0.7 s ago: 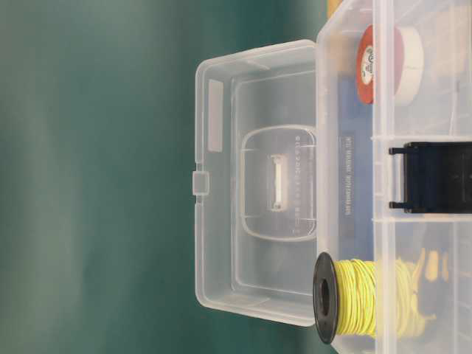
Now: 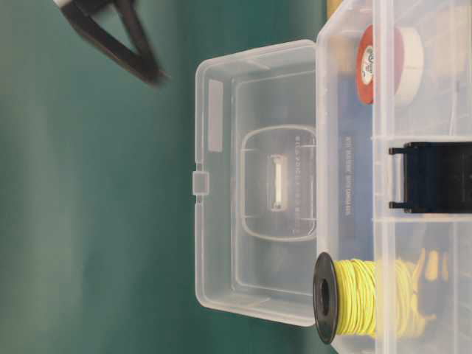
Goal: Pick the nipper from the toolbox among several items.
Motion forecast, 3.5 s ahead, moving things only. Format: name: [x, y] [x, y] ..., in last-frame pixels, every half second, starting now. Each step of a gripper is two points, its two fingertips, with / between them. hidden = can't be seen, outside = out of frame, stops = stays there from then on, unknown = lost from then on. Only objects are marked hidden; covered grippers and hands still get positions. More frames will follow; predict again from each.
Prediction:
blue-handled needle-nose pliers: hidden hidden hidden [354, 195] [295, 179] [333, 171] [459, 181] hidden
black robot gripper: [159, 84]/[167, 78] [307, 146]/[306, 142] [402, 183]/[396, 180] [366, 180]/[360, 175] [279, 152]/[273, 152] [316, 134]/[307, 138] [441, 142]/[428, 145] outside

